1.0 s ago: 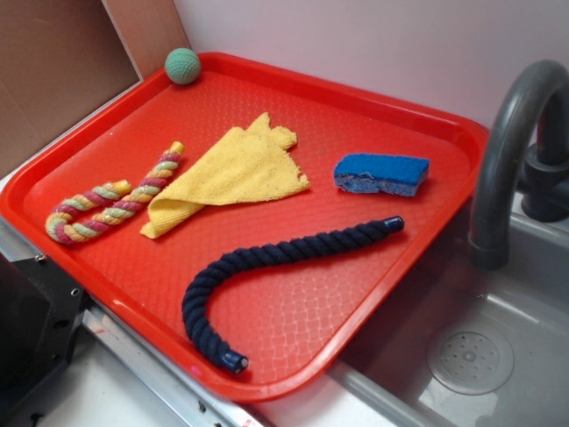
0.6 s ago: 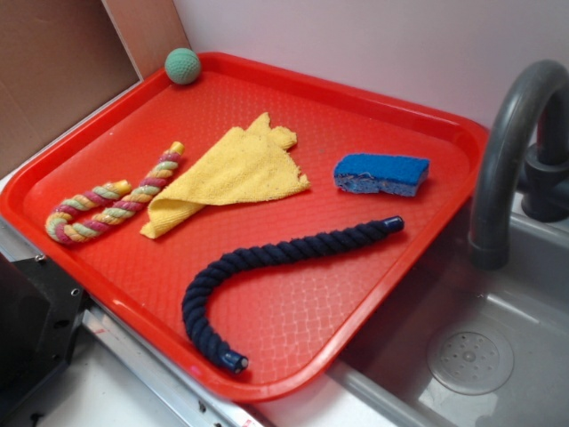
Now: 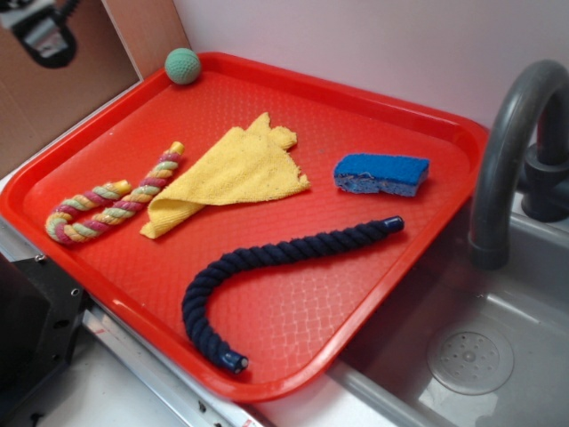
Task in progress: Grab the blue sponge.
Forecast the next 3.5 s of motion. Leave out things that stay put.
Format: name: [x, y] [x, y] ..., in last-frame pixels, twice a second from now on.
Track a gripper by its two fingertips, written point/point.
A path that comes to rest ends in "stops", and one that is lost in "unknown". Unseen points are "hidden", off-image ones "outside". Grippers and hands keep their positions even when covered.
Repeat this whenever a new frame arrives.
blue sponge: [381, 174] [381, 174] [381, 174] [381, 174] [381, 174] [376, 173] [347, 167] [224, 68]
robot's right gripper: [46, 18]/[66, 61] [182, 33]/[188, 89] [307, 84]/[301, 133] [356, 124]/[346, 168] [378, 165]/[361, 211] [385, 178]/[372, 214] [333, 155]/[333, 187] [170, 66]/[190, 82]

